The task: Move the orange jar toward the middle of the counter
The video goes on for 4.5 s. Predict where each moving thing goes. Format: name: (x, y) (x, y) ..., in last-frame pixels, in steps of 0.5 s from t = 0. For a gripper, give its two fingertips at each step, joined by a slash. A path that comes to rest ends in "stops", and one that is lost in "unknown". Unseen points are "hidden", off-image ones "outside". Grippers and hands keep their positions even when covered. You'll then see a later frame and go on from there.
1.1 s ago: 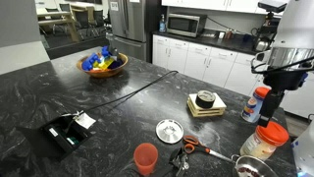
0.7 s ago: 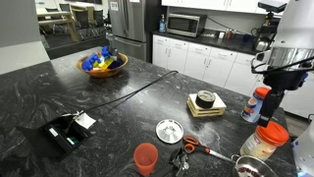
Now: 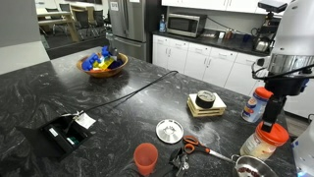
cream jar with orange lid: (264, 141) (264, 141) (263, 141) (258, 138) (252, 135) (240, 124) (215, 94) (182, 84) (177, 91) (175, 97)
black robot gripper: (266, 131)/(267, 120) (277, 140)/(278, 128) (270, 146)/(273, 133) (263, 139)/(269, 128) (255, 132)/(265, 123) (242, 117)/(255, 110) (217, 87)/(233, 82) (178, 79)/(194, 76) (171, 86)/(187, 83) (169, 88)/(186, 86)

